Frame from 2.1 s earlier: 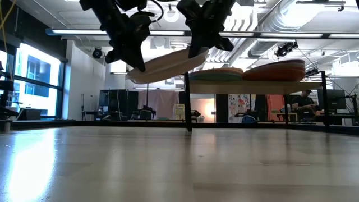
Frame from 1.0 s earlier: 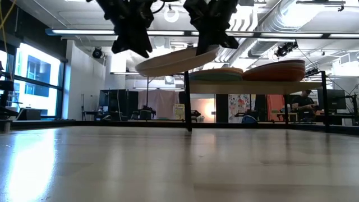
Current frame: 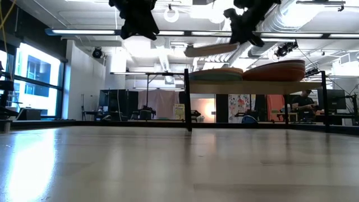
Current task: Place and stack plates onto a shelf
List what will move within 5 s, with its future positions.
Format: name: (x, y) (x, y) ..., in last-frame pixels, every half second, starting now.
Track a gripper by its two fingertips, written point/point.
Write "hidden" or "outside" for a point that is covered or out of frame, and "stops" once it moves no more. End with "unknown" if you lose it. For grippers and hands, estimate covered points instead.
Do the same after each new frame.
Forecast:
beige plate: (211, 50) (214, 58) (217, 67) (216, 68) (216, 68) stops
robot's left gripper: (155, 40)/(158, 35) (155, 40)/(158, 35) (155, 40)/(157, 35) (154, 41)/(157, 36) (153, 41)/(155, 37) (153, 41)/(155, 37) (153, 42)/(155, 38) (153, 43)/(155, 38) (153, 43)/(155, 38) (144, 48)/(146, 45) (132, 58)/(134, 55)
robot's right gripper: (228, 49)/(228, 49) (233, 62)/(233, 62) (232, 65)/(232, 65) (231, 66)/(231, 66) (229, 65)/(233, 67) (234, 64)/(238, 66) (234, 64)/(238, 66) (233, 68)/(238, 70) (236, 69)/(240, 71) (237, 53)/(240, 56) (238, 26)/(240, 29)

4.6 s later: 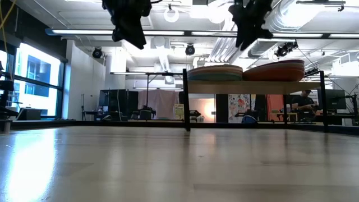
robot's left gripper: (143, 49)/(144, 46) (129, 55)/(131, 52) (127, 32)/(129, 30) (131, 20)/(133, 17) (131, 19)/(134, 15) (131, 19)/(134, 16) (134, 16)/(136, 11) (140, 15)/(140, 10) (115, 7)/(112, 0) (84, 5)/outside (84, 12)/(77, 5)
robot's right gripper: (237, 48)/(241, 51) (239, 27)/(241, 30) (250, 20)/(250, 26) (268, 33)/(266, 39) (281, 35)/(277, 41) (279, 60)/(276, 65) stops

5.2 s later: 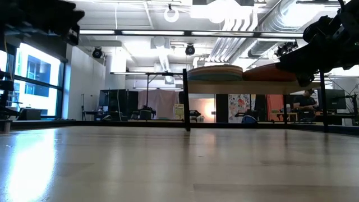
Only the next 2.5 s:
robot's left gripper: (83, 12)/(76, 6) (86, 28)/(81, 23) (83, 30)/(76, 25) stops

